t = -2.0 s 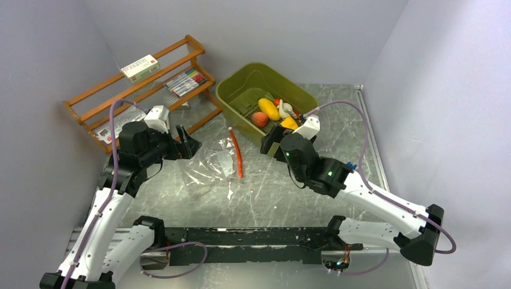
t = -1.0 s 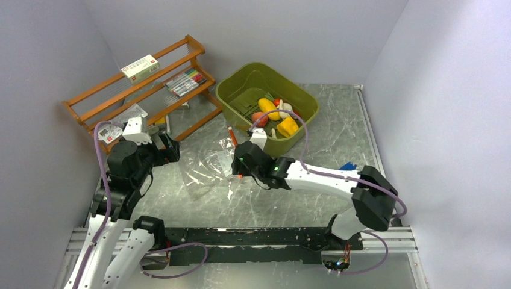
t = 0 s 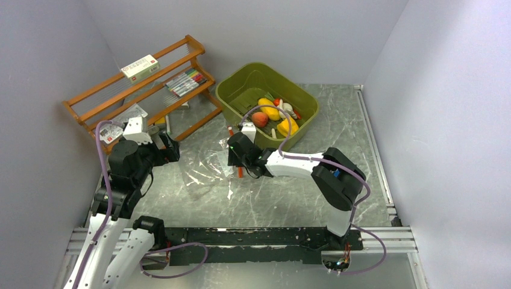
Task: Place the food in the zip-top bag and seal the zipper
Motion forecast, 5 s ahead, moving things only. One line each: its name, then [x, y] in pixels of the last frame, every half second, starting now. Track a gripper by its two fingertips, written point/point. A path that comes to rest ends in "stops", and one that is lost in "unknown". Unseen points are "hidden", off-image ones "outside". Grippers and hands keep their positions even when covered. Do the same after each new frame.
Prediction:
clear zip-top bag with orange zipper: [211, 163] [211, 163] [208, 164] [209, 159] [213, 152] [207, 159] [203, 165] [203, 167] [204, 165] [213, 167] [219, 164]
robot's left gripper: [153, 144]/[178, 141] [152, 144]/[177, 141] [153, 144]/[178, 141] [159, 146]/[183, 143] [186, 142]/[202, 141] [203, 145]/[213, 142] [204, 150]/[213, 146] [202, 150]/[212, 146] [206, 151]/[206, 151] [209, 153]/[210, 153] [211, 150]/[212, 150]
robot's right gripper: [229, 157]/[240, 157] [230, 159]/[241, 159] [231, 158]/[235, 157] [233, 155]/[234, 155] [234, 147]/[235, 146] [225, 158]/[226, 158] [219, 163]/[220, 162] [217, 164]/[217, 164] [215, 166]/[217, 163] [210, 148]/[221, 140] [215, 152]/[228, 145]

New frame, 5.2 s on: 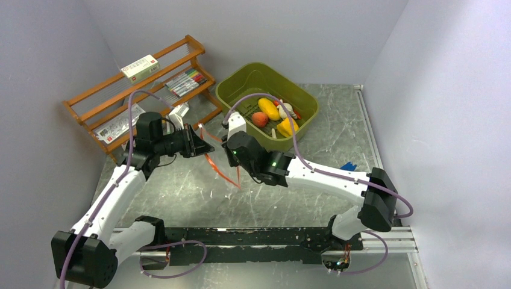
clear zip-top bag with orange zipper: [220, 163] [228, 151] [228, 144] [225, 144] [216, 146] [213, 147] [214, 149] [217, 151] stops
robot's left gripper: [213, 148]/[214, 148] [208, 138]/[210, 139] [209, 146]/[219, 144] [213, 142]/[221, 139] [200, 144]/[214, 141] [206, 155]/[210, 153] [195, 146]/[206, 144] [199, 143]/[211, 141] [206, 144]/[217, 142] [200, 148]/[210, 147] [203, 146]/[216, 144]
robot's right gripper: [226, 148]/[229, 147] [246, 129]/[247, 128] [233, 132]/[234, 132] [229, 132]/[230, 132] [217, 133]/[218, 133] [216, 134]/[217, 134] [222, 139]/[222, 138] stops

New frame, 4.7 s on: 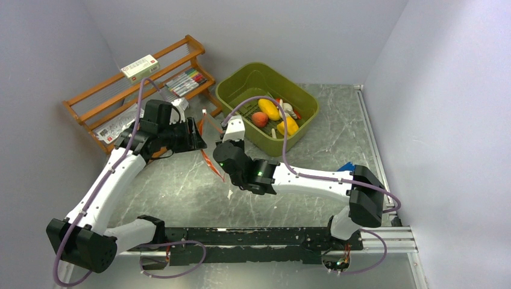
clear zip-top bag with orange zipper: [217, 151] [222, 149] [220, 149] [215, 148] [214, 150] [216, 147] [204, 147] [203, 145] [205, 154] stops
robot's left gripper: [197, 147]/[207, 146] [205, 147]/[219, 144] [205, 147]/[215, 147] [199, 142]/[201, 142] [203, 138]/[205, 139] [199, 136]/[201, 136] [201, 128]/[202, 128] [202, 123]/[203, 124] [204, 132]/[206, 132] stops
robot's right gripper: [225, 140]/[226, 140] [224, 140]/[225, 140] [226, 140]/[227, 140] [235, 138]/[236, 138] [221, 144]/[227, 143] [219, 130]/[234, 126] [224, 117]/[239, 112] [251, 100]/[264, 97] [271, 99]/[280, 97] [278, 100]/[286, 99] [278, 102]/[282, 102]

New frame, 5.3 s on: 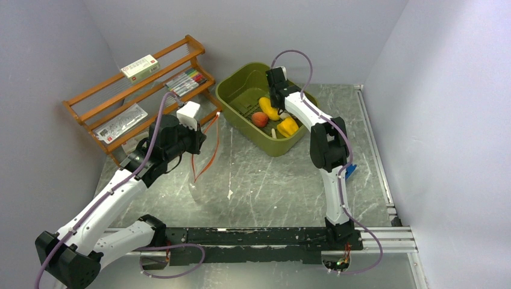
white mushroom with round cap: [287, 110] [287, 110] [285, 108] [254, 115] [227, 128] [219, 138] [220, 141] [217, 146] [212, 153] [208, 158] [208, 158]
robot's right gripper: [279, 104]/[281, 104] [282, 98]/[284, 98] [281, 89]/[282, 89] [253, 101]/[254, 101] [229, 113]/[230, 113] [223, 121]/[224, 122] [232, 126]/[233, 127] [220, 123]/[225, 126] [214, 123]/[221, 125] [228, 98]/[239, 97] [253, 98]/[266, 95]

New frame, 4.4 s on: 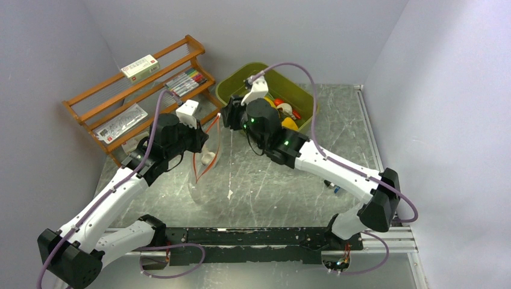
robot's right gripper: [222, 108]/[231, 107] [248, 96]/[261, 93] [267, 105]/[279, 101] [276, 108]/[291, 104] [277, 113]/[295, 108] [275, 113]/[292, 109] [278, 112]/[291, 109] [280, 103]/[292, 100] [277, 109]/[292, 105] [279, 117]/[291, 113] [281, 108]/[289, 106]

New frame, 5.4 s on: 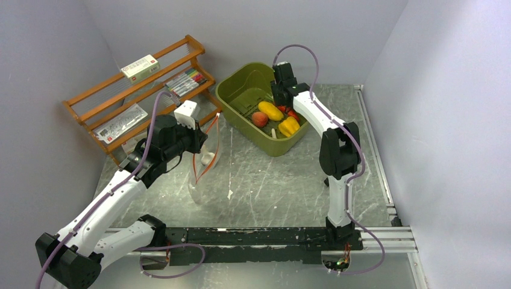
clear zip-top bag with orange zipper: [204, 159] [204, 159] [204, 159] [204, 159] [205, 159] [206, 160] [205, 160] [206, 159] [206, 158] [211, 156] [220, 153]
white mushroom with round cap: [208, 158] [208, 158] [208, 158] [208, 158] [208, 159] [208, 160] [207, 160] [206, 165] [205, 170] [212, 171] [224, 169]
white oyster mushroom with curved stem: hidden [277, 96] [264, 98] [225, 125] [214, 141] [222, 146] [211, 150] [208, 154] [206, 158] [213, 158] [225, 156]
robot's left gripper: [206, 135]/[207, 135] [206, 135]/[208, 136] [208, 136]/[209, 137] [207, 136]/[208, 136] [207, 135]/[208, 136] [206, 136]/[208, 136] [206, 135]/[207, 136] [206, 135]/[207, 135] [205, 134]/[206, 134] [205, 134]/[206, 134] [200, 125]/[201, 125]
robot's right gripper: [280, 102]/[288, 100] [277, 99]/[285, 98] [253, 104]/[259, 105] [219, 124]/[223, 127] [208, 140]/[213, 146] [217, 144]/[222, 152] [205, 145]/[212, 156] [202, 143]/[213, 157] [214, 139]/[225, 144] [215, 144]/[220, 146] [236, 132]/[237, 132]

